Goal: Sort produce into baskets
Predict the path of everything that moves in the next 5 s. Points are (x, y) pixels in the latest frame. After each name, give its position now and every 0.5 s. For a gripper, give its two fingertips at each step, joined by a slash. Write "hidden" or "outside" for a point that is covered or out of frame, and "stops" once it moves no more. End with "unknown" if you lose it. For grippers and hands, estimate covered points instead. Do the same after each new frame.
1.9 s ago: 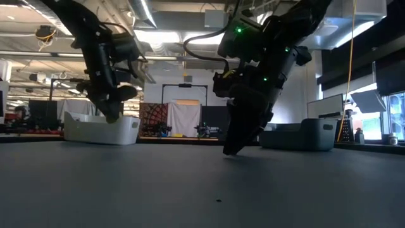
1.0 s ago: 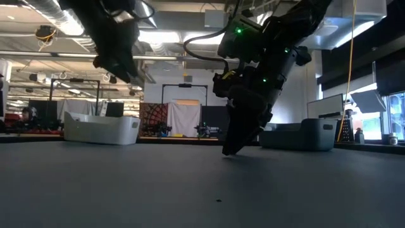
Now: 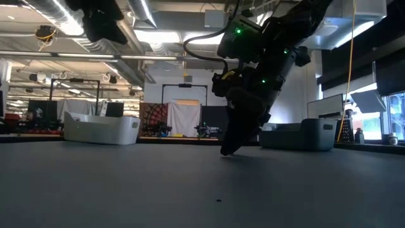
robot's left gripper: (126, 43)/(122, 22) (108, 36)/outside (9, 56)/outside outside outside outside outside outside outside outside outside

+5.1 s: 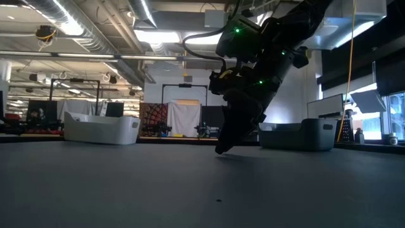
yellow-orange toy produce: hidden hidden hidden hidden hidden (59, 10) hidden hidden hidden (192, 6) (250, 54)
robot's left gripper: outside outside outside outside (6, 51)/outside (105, 3)/outside outside outside outside outside (126, 8)/outside
robot's right gripper: (218, 152)/(225, 151) (218, 152)/(224, 151) (217, 151)/(224, 151) (218, 151)/(224, 150) (222, 89)/(226, 100) (192, 27)/(195, 51) outside outside outside outside/(190, 12) (251, 57)/(256, 58)

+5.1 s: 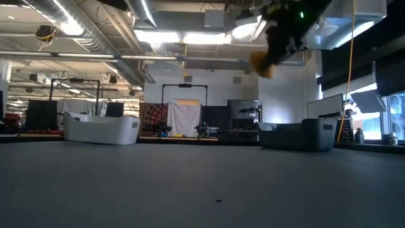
yellow-orange toy produce: (261, 64) (289, 104) (293, 114) (296, 125) (299, 136) stops
robot's left gripper: (127, 9)/outside (127, 9)/outside (128, 10)/outside (128, 10)/outside (128, 13)/outside (81, 27)/outside outside outside outside outside outside
robot's right gripper: (261, 70)/(267, 69) (289, 108)/(297, 107) (295, 129)/(304, 128) (297, 133)/(309, 130) (269, 106)/(280, 108) (239, 71)/(246, 81) (241, 71)/(249, 80) stops

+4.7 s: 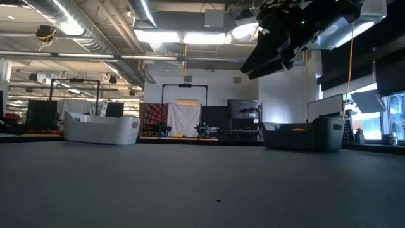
round green toy produce: hidden hidden (54, 35) (106, 8) hidden hidden hidden hidden hidden hidden hidden
robot's left gripper: outside outside outside (118, 22)/(109, 6) outside outside outside outside outside outside outside
robot's right gripper: (242, 72)/(249, 79) (241, 72)/(249, 79) (227, 58)/(233, 72) (199, 12)/(196, 40) outside/(186, 1) outside outside outside outside stops

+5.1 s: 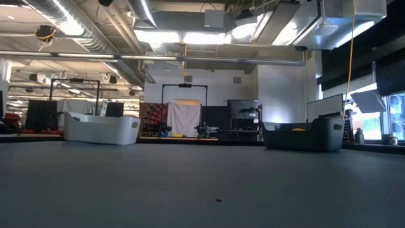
round green toy produce: hidden hidden (125, 9) (114, 51) (106, 85) hidden hidden hidden hidden hidden hidden
robot's left gripper: outside outside (132, 15)/(135, 5) (111, 61)/(119, 60) (104, 91)/(111, 94) (97, 112)/(104, 118) (97, 108)/(105, 116) (117, 85)/(120, 81) (97, 69)/(88, 51) (12, 65)/outside outside
robot's right gripper: outside outside (194, 7)/(200, 15) (217, 79)/(228, 85) (214, 99)/(227, 103) (214, 98)/(226, 102) (214, 100)/(226, 104) (213, 98)/(225, 102) (213, 98)/(225, 102) (213, 99)/(225, 102) (208, 92)/(220, 97)

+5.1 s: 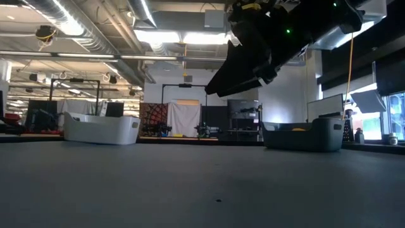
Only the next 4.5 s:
robot's right gripper: (207, 91)/(219, 96) (205, 88)/(217, 93) (204, 87)/(216, 92) (204, 87)/(215, 91) (203, 84)/(214, 89) (175, 28)/(186, 36) (165, 1)/(174, 12) outside outside outside

